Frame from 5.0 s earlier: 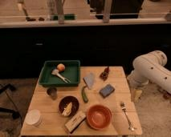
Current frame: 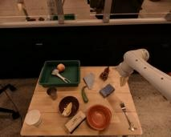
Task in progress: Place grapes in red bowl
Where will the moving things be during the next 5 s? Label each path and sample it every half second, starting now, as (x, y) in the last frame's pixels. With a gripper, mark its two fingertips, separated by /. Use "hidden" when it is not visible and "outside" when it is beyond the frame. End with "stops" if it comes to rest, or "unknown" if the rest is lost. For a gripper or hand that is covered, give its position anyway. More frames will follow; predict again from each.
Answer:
robot's right gripper: (120, 85)/(112, 70) (120, 84)/(112, 69) (121, 82)/(112, 68) (123, 82)/(113, 69) (123, 81)/(111, 69) (120, 81)/(108, 70) (118, 81)/(106, 70) (117, 80)/(105, 69) (114, 77)/(102, 67) (112, 77)/(101, 67) (111, 77)/(100, 67)

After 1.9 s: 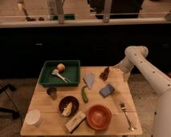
robot's right gripper: (123, 81)/(112, 69) (121, 81)/(109, 70) (119, 81)/(106, 70) (117, 80)/(105, 70) (114, 78)/(103, 67) (112, 77)/(101, 67) (111, 77)/(100, 67) (110, 78)/(100, 68) (112, 78)/(101, 69) (109, 77)/(101, 70) (109, 75)/(107, 74)

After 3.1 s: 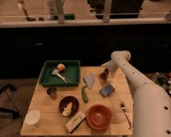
dark red grape bunch: (105, 74) (105, 74) (106, 74) (107, 74) (108, 74) (108, 74) (109, 74) (110, 75) (111, 75) (111, 75) (112, 75)
robot's right gripper: (111, 77)/(100, 67) (111, 78)/(100, 68) (112, 78)/(101, 69) (109, 77)/(102, 71) (108, 75)/(107, 74) (108, 75)/(107, 74) (108, 73)/(107, 73) (110, 73)/(109, 73) (111, 74)/(109, 72) (112, 72)/(111, 71) (112, 73)/(111, 72)

